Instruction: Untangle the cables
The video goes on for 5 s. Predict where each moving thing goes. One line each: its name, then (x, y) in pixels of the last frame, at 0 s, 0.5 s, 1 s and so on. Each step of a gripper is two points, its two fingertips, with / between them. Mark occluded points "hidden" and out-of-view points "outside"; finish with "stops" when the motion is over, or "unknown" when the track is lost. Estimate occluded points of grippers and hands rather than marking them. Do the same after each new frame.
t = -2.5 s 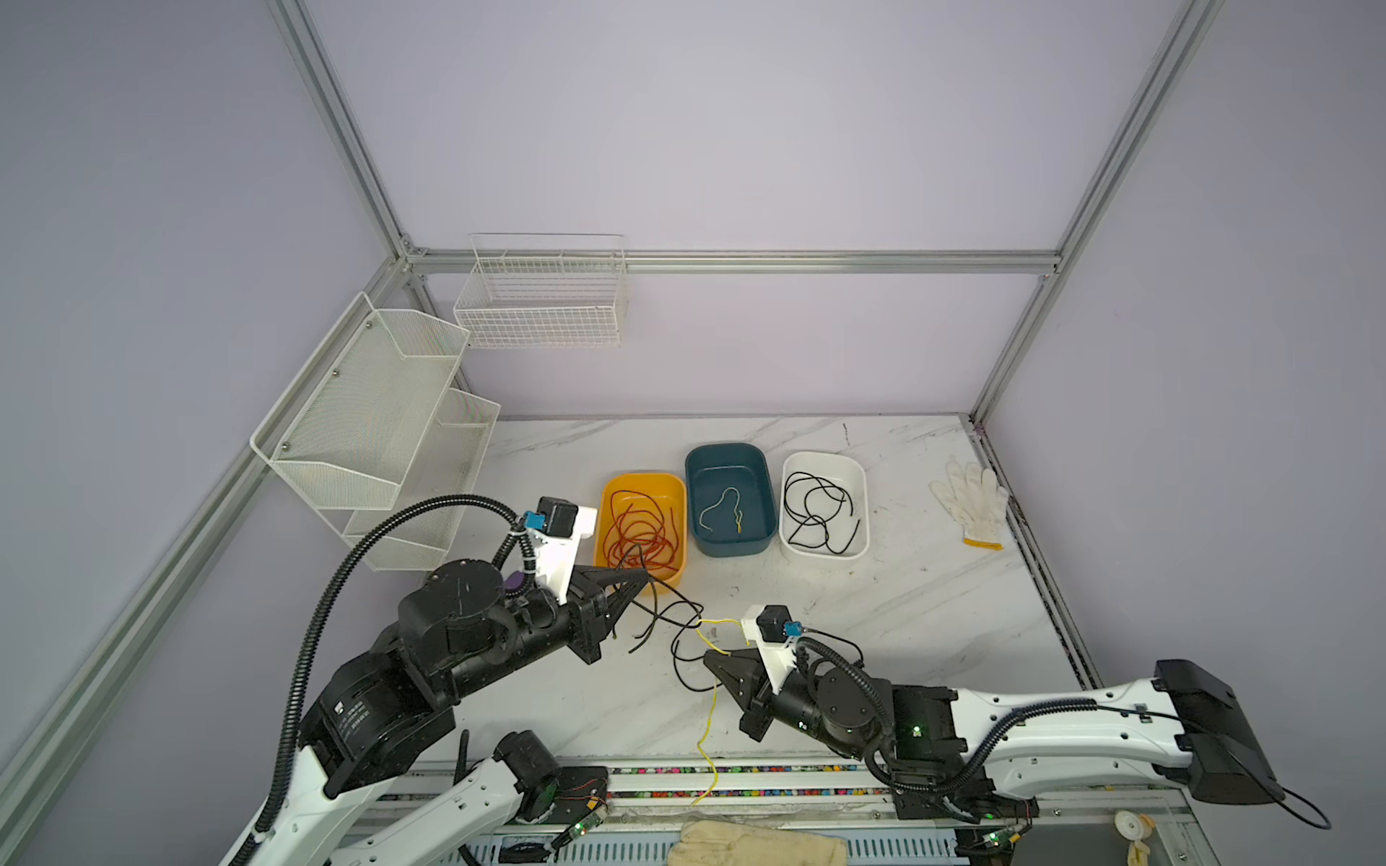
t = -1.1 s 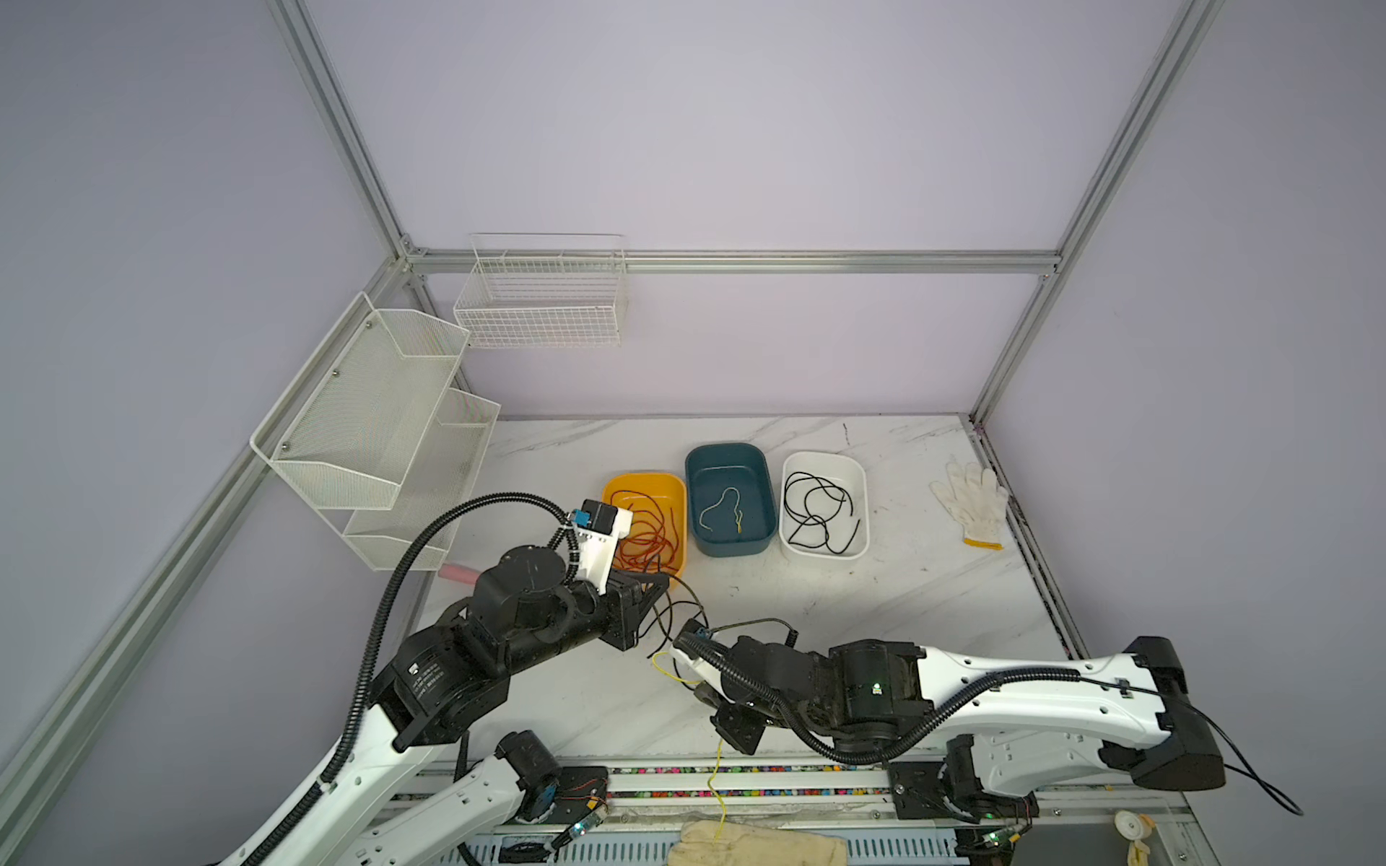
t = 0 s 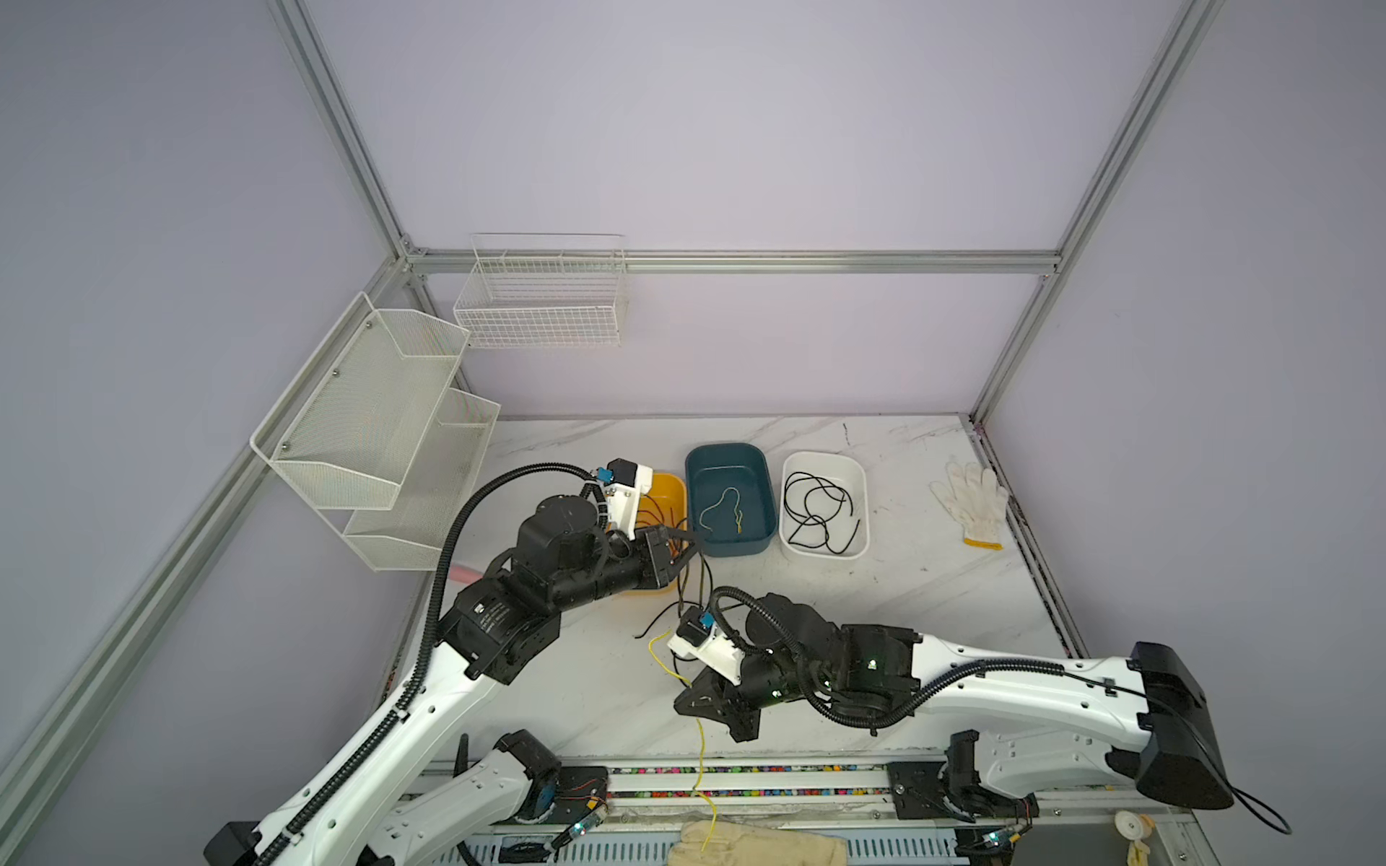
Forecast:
yellow cable: (691, 721) (660, 716) (682, 671) (738, 701) (775, 721) (795, 708) (790, 660) (785, 660) (764, 667) (755, 652) (745, 595)
long black cable: (691, 580) (715, 570) (717, 552) (703, 553) (695, 559) (678, 565) (704, 554) (707, 551) (713, 552) (696, 548) (651, 546)
robot's left gripper: (699, 538)/(701, 538) (728, 524)/(730, 523) (724, 504)/(725, 504) (700, 527)/(701, 527) (698, 542)/(699, 542) (671, 551)/(673, 551) (699, 542)/(700, 542) (700, 534)/(701, 534) (711, 529)/(712, 529) (695, 504)/(697, 504) (640, 521)/(642, 521)
robot's right gripper: (677, 713)/(678, 712) (660, 696)/(660, 694) (676, 653)/(676, 652) (706, 662)/(706, 661) (746, 695)/(745, 694) (777, 692)/(775, 691) (782, 650)/(782, 649) (787, 656)/(787, 656) (756, 650)/(756, 650) (763, 663)/(764, 663) (753, 567)/(754, 567)

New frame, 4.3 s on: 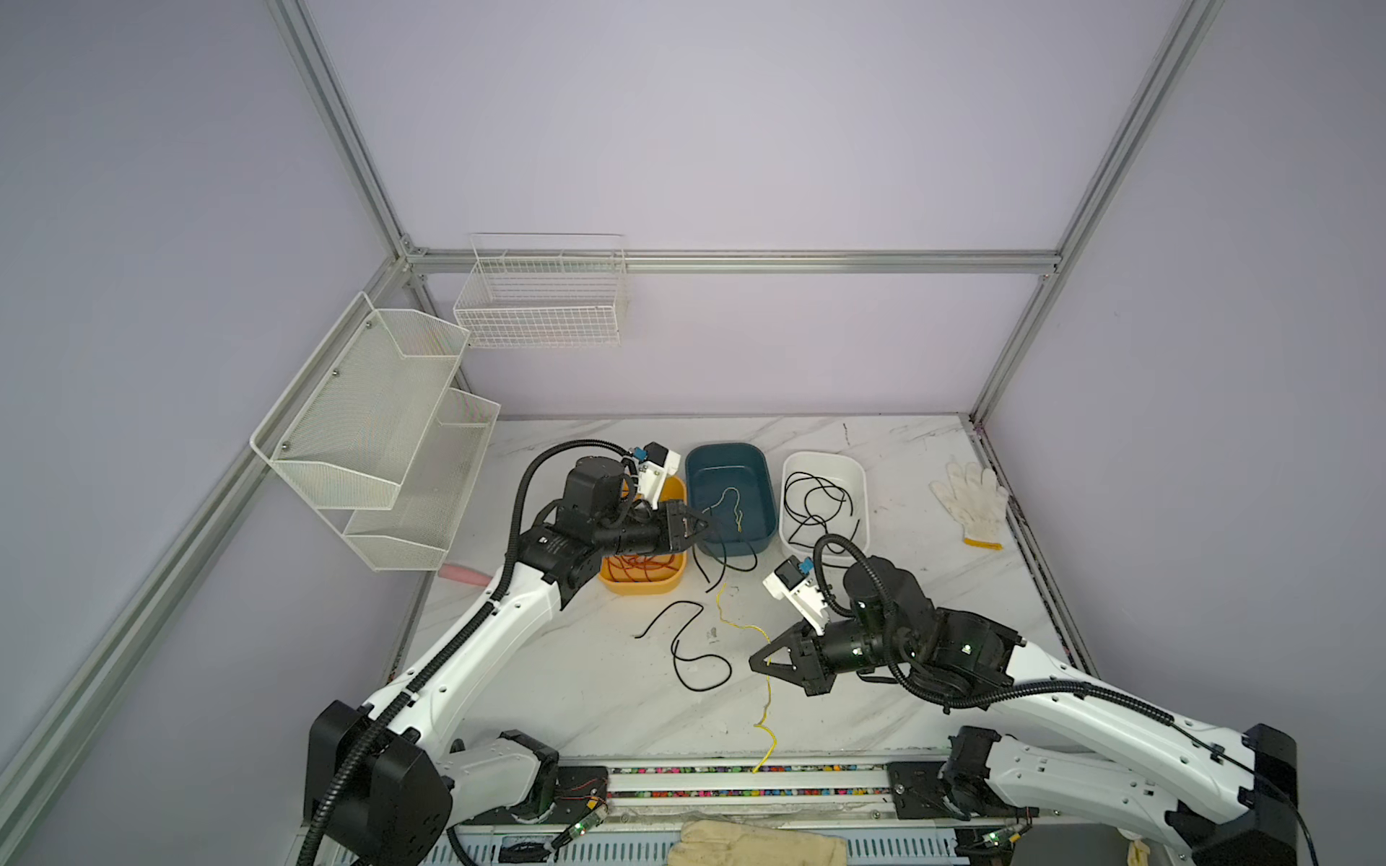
yellow cable: (758, 673) (751, 621) (734, 550) (730, 512) (722, 510) stops
long black cable: (717, 552) (665, 543) (644, 559) stops
robot's left gripper: (713, 524)/(715, 523) (659, 511)/(661, 511) (629, 551)/(631, 551) stops
robot's right gripper: (752, 666)/(752, 665) (760, 621)/(760, 620) (748, 518)/(749, 518) (760, 482)/(761, 481) (757, 481)/(758, 481) (743, 488)/(745, 487) (750, 482)/(751, 482) (729, 494)/(730, 494) (724, 519)/(725, 519) (721, 519)/(732, 516) (717, 480)/(743, 477)

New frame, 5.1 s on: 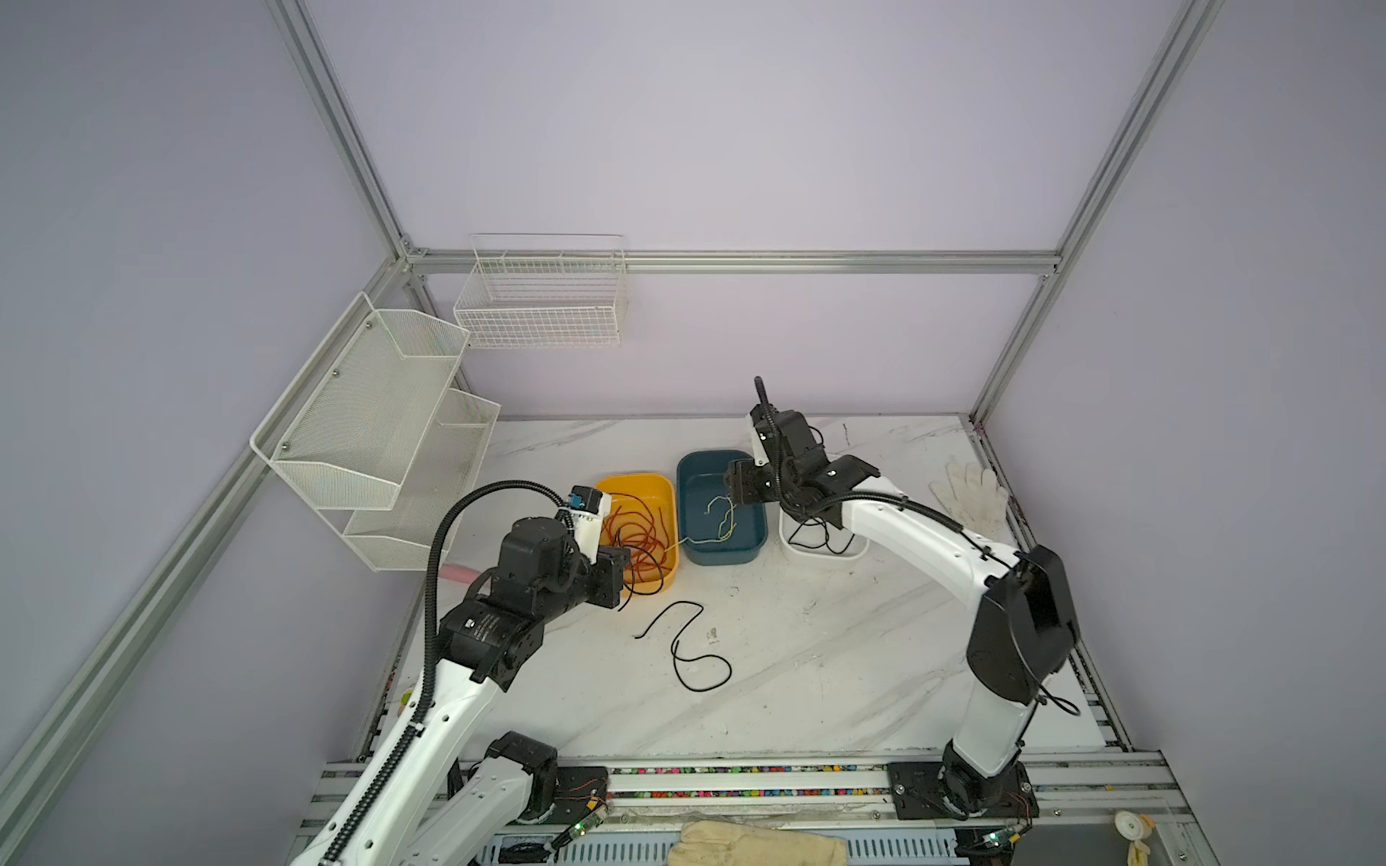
long black cable: (639, 561) (735, 529) (814, 508) stops
short black cable: (689, 645) (689, 645) (689, 645) (689, 645) (689, 645) (689, 645) (689, 645) (690, 643) (720, 601) (800, 508) (823, 507)
robot's left gripper: (627, 553)/(629, 553) (726, 502)/(727, 502) (823, 481)/(825, 482) (825, 496)/(842, 501) (820, 425)/(868, 441) (674, 447)/(730, 454) (599, 523)/(655, 521) (592, 541)/(646, 534) (619, 549)/(667, 538) (638, 554)/(680, 539) (630, 554)/(675, 541)
robot's right gripper: (726, 478)/(757, 474) (833, 470)/(885, 477) (931, 480)/(983, 498) (941, 495)/(993, 511) (915, 506)/(967, 518) (777, 568)/(819, 567) (688, 615)/(727, 612) (673, 611)/(690, 612) (705, 572)/(706, 572) (831, 456)/(832, 457) (837, 488)/(838, 489)

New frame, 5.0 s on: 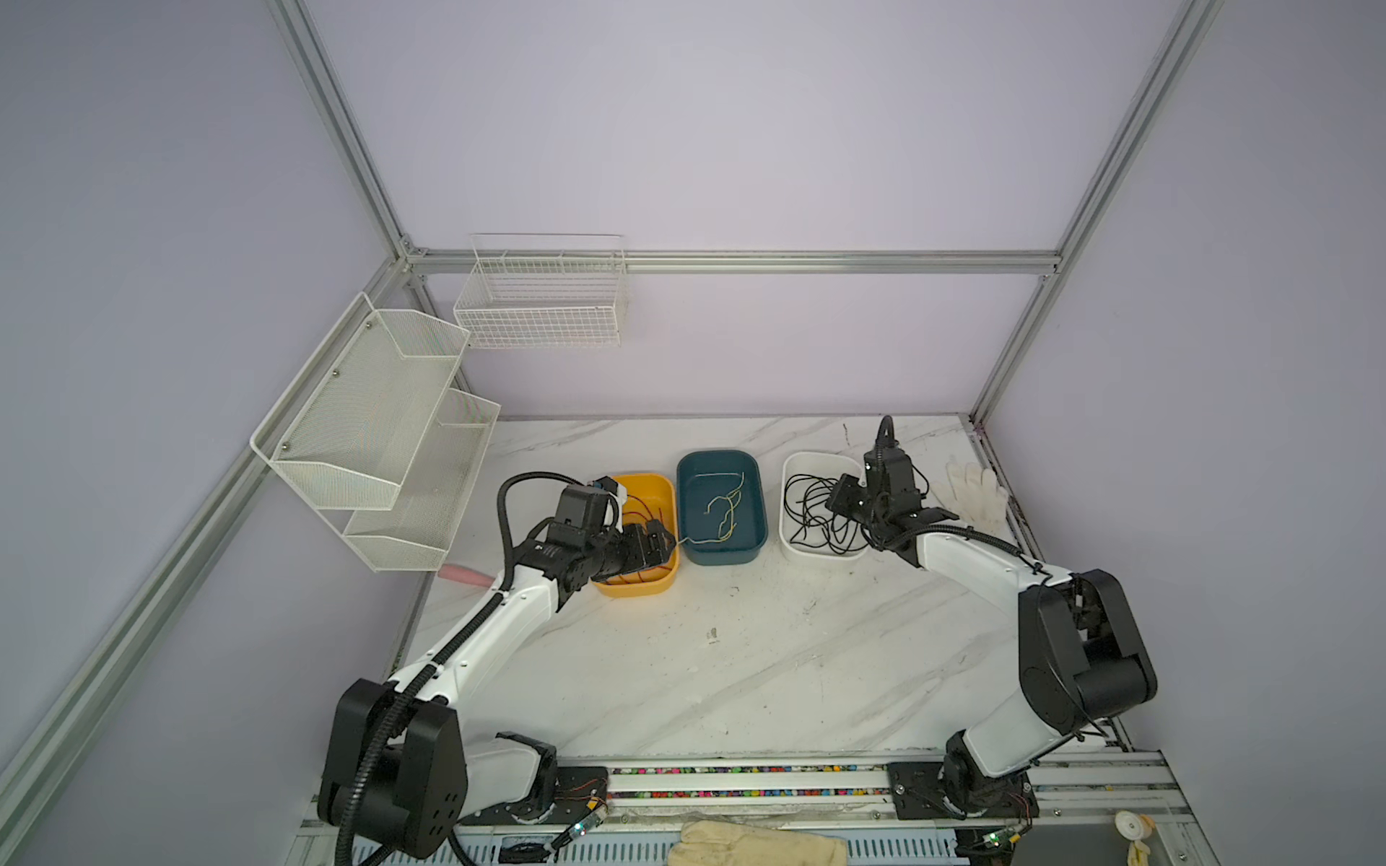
yellow cable: (717, 515) (717, 515) (717, 515) (717, 515) (717, 516) (718, 515) (721, 510) (724, 504) (722, 489) (725, 478) (725, 476)
robot's left gripper: (630, 554)/(675, 541) (596, 545)/(649, 539) (591, 544)/(644, 538) (593, 544)/(646, 539) (589, 542)/(641, 535) (589, 541)/(640, 533) (589, 541)/(640, 533) (591, 541)/(641, 532) (590, 540)/(641, 532) (558, 528)/(614, 517) (526, 546)/(585, 533)
robot's right gripper: (837, 488)/(838, 489) (830, 491)/(831, 492) (813, 481)/(814, 482) (788, 462)/(817, 477) (706, 482)/(735, 497) (701, 497)/(717, 507) (705, 484)/(706, 484) (712, 481)/(713, 481) (709, 457)/(737, 467) (818, 449)/(873, 460) (911, 489)/(967, 511)

